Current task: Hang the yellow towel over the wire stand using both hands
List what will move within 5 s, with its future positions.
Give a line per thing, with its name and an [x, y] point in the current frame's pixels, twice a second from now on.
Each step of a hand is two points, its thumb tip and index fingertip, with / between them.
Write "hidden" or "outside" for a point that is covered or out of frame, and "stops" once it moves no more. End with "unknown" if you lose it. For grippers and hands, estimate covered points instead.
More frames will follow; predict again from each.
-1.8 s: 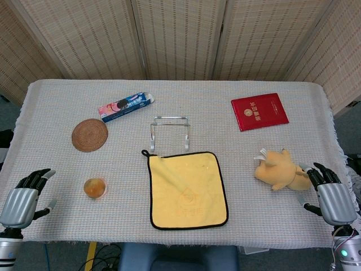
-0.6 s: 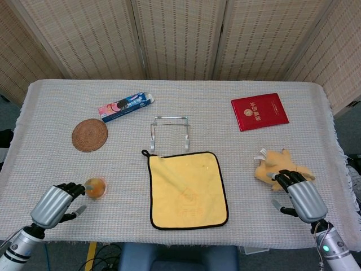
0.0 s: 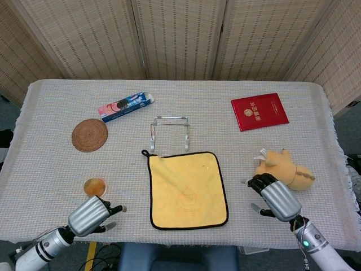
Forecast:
left hand: [115, 224]/[125, 209] [132, 233]/[144, 221] [145, 236]/[157, 225] [151, 232]/[163, 220] [156, 230]/[167, 219] [159, 230]/[166, 221] [159, 227]/[163, 222] [158, 226]/[161, 222] stops
right hand: [252, 205]/[242, 181] [243, 207]/[232, 187] [237, 209]/[226, 190] [238, 209]/[226, 190] [239, 209]/[227, 190] [237, 210]/[226, 192] [235, 213]/[222, 196] [234, 213]/[221, 198] [233, 216]/[219, 202] [228, 219]/[212, 205] [223, 218]/[216, 213]

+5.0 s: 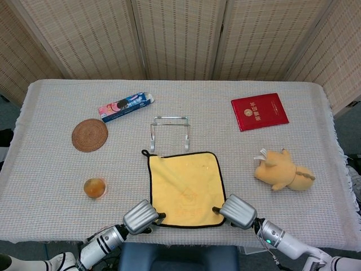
yellow towel with dark backing: [187, 190] [187, 188] [185, 181] [181, 170] [178, 160] [175, 148] [172, 137] [168, 129] [165, 125] [164, 124] [163, 128]
left hand: [156, 225]/[159, 222] [155, 220]/[158, 216] [151, 203]/[154, 198] [146, 173]/[148, 168] [145, 148]/[145, 143] [144, 127]/[143, 122] [140, 111]/[139, 105] [134, 102]/[133, 96] [129, 98]/[128, 92] [129, 98]/[128, 92] [130, 102]/[130, 95]
right hand: [223, 218]/[216, 213] [222, 213]/[216, 209] [221, 200]/[217, 196] [218, 175]/[214, 171] [210, 154]/[208, 148] [204, 137]/[202, 132] [200, 124]/[199, 119] [197, 115]/[196, 109] [194, 108]/[193, 103] [193, 105]/[192, 100] [192, 104]/[184, 76]

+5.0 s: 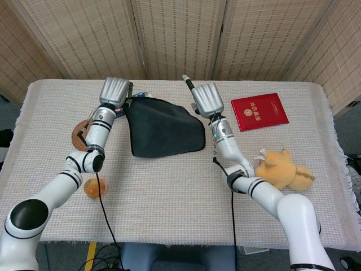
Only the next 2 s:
yellow towel with dark backing: [163, 128] [162, 132] [164, 135] [167, 138] [167, 138]
left hand: [130, 102]/[130, 95] [128, 104]/[131, 72] [126, 105]/[128, 67] [122, 108]/[121, 69] [113, 120]/[109, 83]
right hand: [192, 104]/[184, 76] [194, 109]/[185, 73] [199, 109]/[189, 71] [206, 110]/[197, 72] [221, 117]/[213, 81]

